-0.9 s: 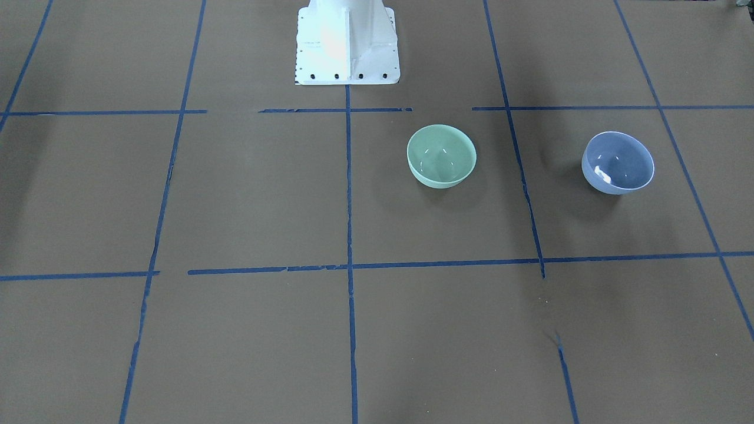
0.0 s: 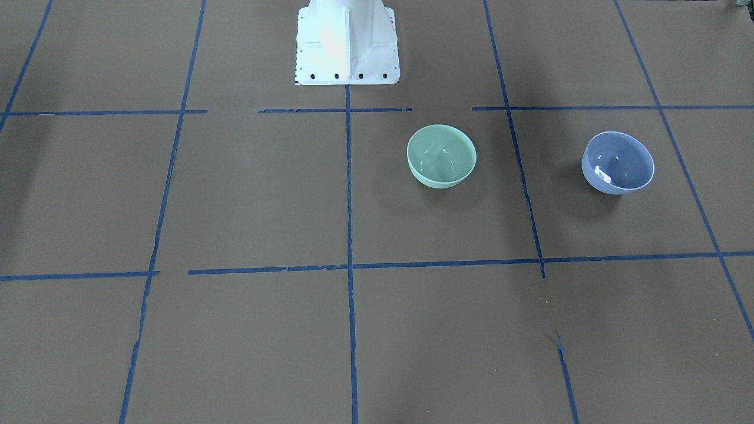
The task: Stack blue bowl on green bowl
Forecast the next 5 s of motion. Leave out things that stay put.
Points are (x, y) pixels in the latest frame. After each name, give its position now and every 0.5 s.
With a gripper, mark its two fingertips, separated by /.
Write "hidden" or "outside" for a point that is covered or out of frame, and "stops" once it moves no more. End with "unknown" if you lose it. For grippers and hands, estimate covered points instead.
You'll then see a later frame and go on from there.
blue bowl: (617, 164) (617, 164) (617, 164) (615, 163) (613, 163) (577, 157) (522, 147) (468, 138) (448, 143) (445, 151) (443, 151)
robot's left gripper: outside (744, 158)/(701, 150) (691, 168)/(653, 162) (666, 171)/(643, 168) (647, 168)/(646, 168) (620, 141)/(619, 141) (546, 134)/(545, 134) (484, 133)/(483, 133) (480, 145)/(478, 145) (481, 144)/(472, 145) (517, 135)/(480, 133)

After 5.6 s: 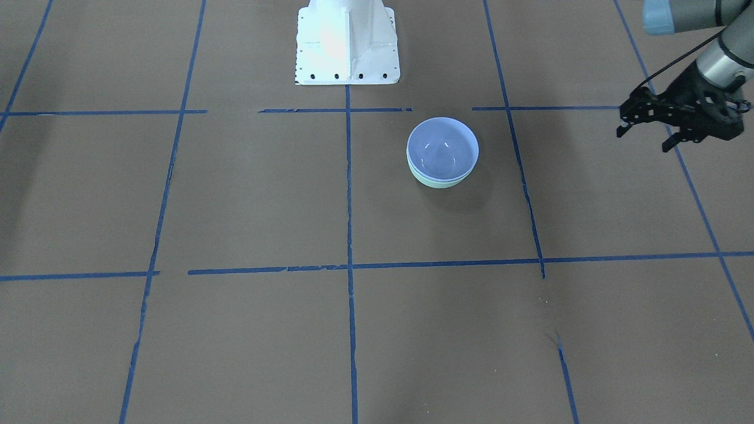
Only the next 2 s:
robot's left gripper: (659, 149)/(617, 135) outside/(719, 127) outside stops

